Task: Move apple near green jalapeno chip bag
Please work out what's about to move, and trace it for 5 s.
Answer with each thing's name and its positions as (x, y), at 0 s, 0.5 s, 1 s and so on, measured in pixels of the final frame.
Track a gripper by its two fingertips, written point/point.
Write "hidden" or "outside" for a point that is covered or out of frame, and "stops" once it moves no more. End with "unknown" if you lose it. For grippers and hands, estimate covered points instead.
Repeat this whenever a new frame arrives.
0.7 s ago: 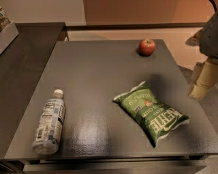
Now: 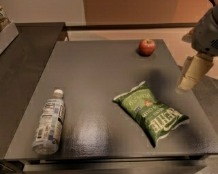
robot gripper: (180, 91)/(183, 39) (169, 80)/(171, 41) (157, 69)/(160, 42) (148, 61)/(151, 43) (144, 59)/(147, 43) (139, 56)/(144, 43) (136, 56)/(142, 43) (138, 54)/(142, 44) (140, 53)/(143, 44) (141, 52)/(144, 43) (144, 57)/(146, 46)

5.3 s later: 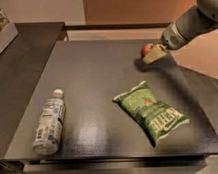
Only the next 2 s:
red apple: (151, 53) (149, 64) (147, 71) (147, 74) (147, 75)
green jalapeno chip bag: (150, 113) (150, 113) (151, 113) (151, 114) (152, 117)
robot gripper: (145, 62)/(147, 49) (143, 74)/(145, 60) (142, 81)/(144, 67) (142, 86)/(144, 69) (140, 91)/(144, 68)

